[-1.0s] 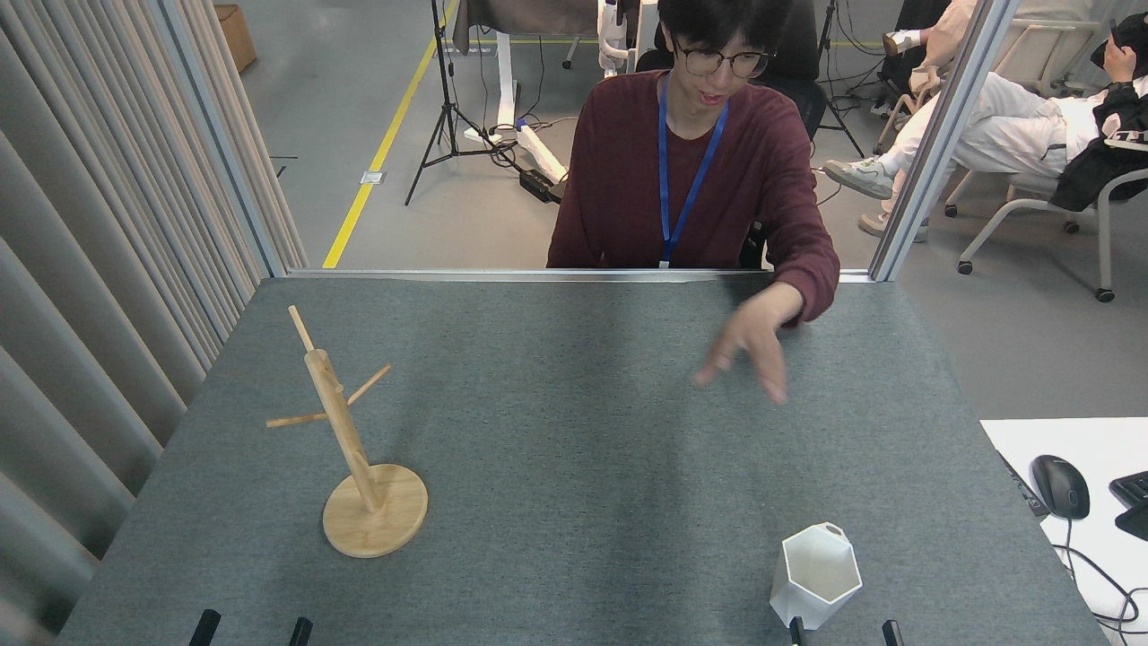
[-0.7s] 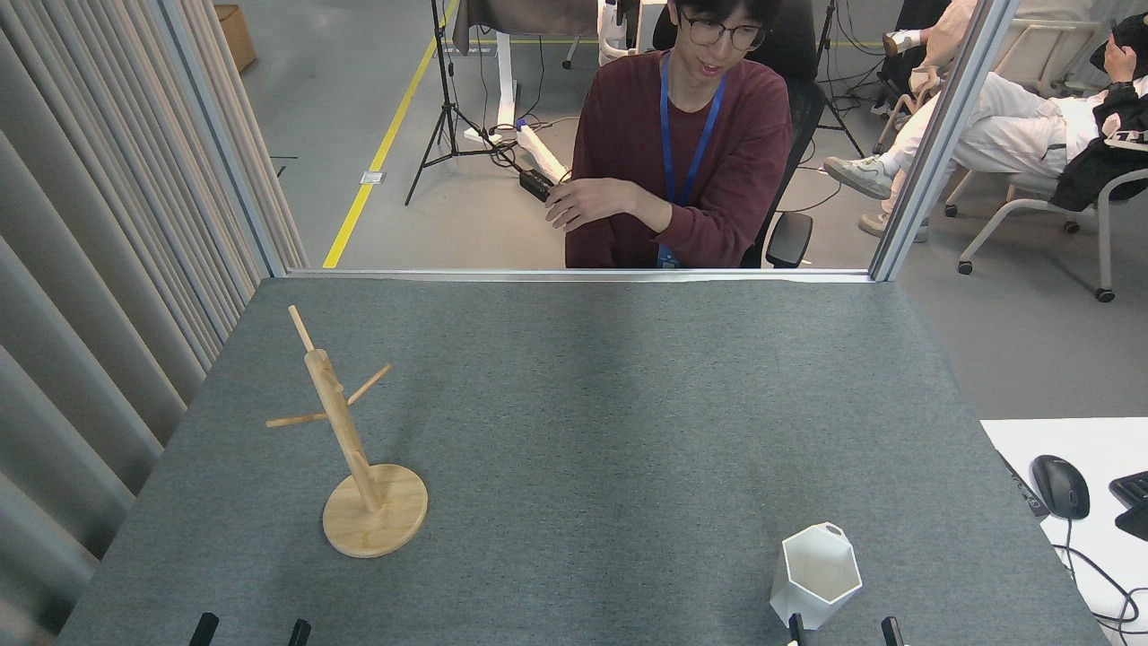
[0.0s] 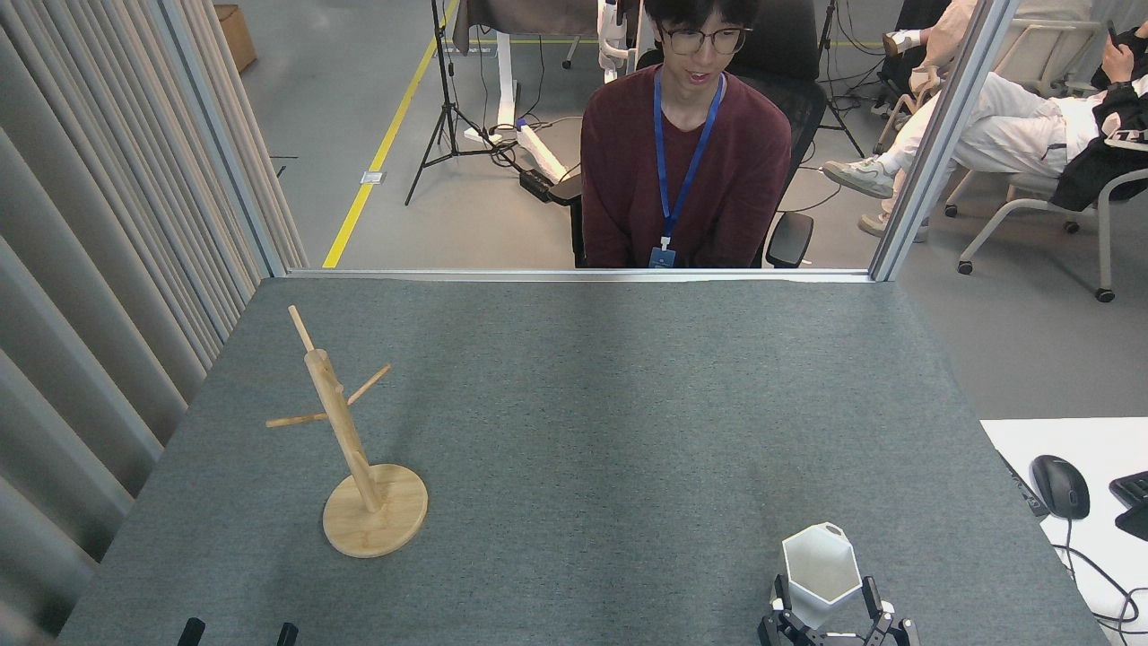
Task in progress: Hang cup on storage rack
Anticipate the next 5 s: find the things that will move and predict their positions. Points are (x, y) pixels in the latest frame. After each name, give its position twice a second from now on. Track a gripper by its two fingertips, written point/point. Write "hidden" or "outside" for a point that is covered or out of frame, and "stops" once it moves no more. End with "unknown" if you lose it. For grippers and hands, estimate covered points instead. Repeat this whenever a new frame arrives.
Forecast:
white hexagonal cup: (816, 576) (800, 548) (700, 488) (540, 503) (502, 552) (479, 580) (477, 581) (430, 573) (211, 546) (244, 471) (307, 463)
robot's left gripper: (202, 616)/(287, 619) (198, 611)/(285, 615) (403, 559)/(476, 596) (472, 570)/(543, 619) (474, 566)/(544, 615) (501, 564)/(525, 580) (502, 563)/(525, 579) (462, 556)/(487, 569) (208, 531)/(239, 534) (235, 448)/(263, 454) (264, 455)/(342, 480)
robot's right gripper: (858, 575)/(778, 576) (833, 561)/(785, 561) (705, 468)/(653, 481) (547, 498)/(495, 526) (528, 545)/(475, 577) (495, 574)/(441, 612) (486, 554)/(392, 626) (721, 518)/(636, 538) (726, 572)/(643, 596) (732, 571)/(650, 594) (737, 567)/(654, 589)

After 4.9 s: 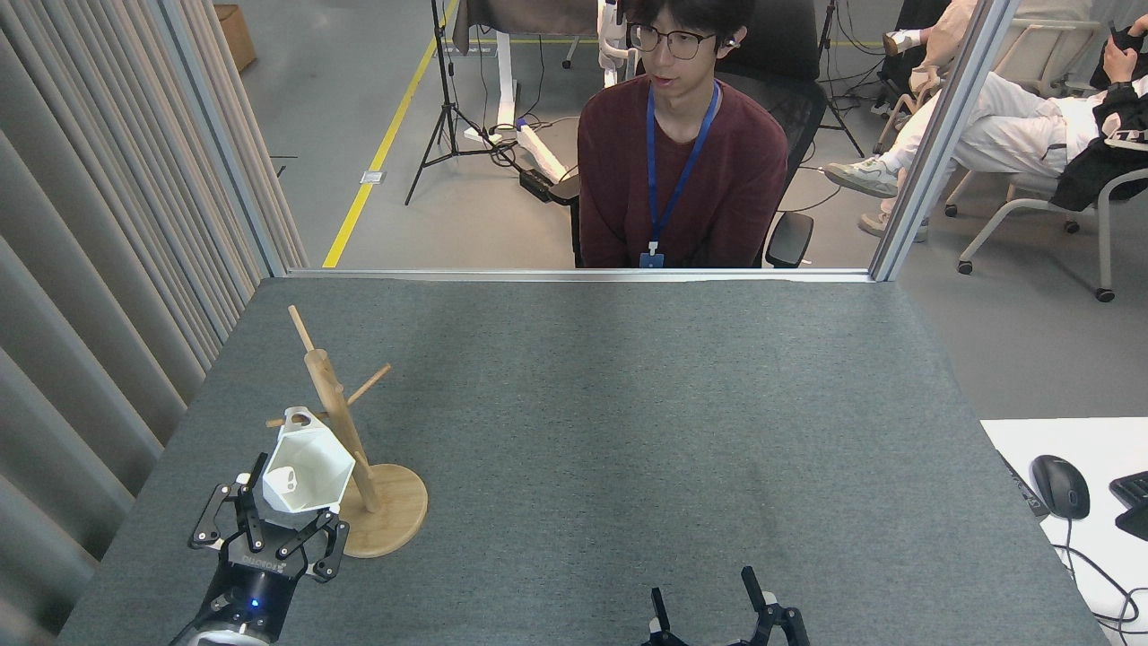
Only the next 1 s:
robot's left gripper: (262, 454)/(340, 479) (231, 514)/(311, 530) (189, 597)/(274, 604)
robot's right gripper: (737, 567)/(654, 590) (747, 566)/(664, 587) (852, 603)/(767, 611)

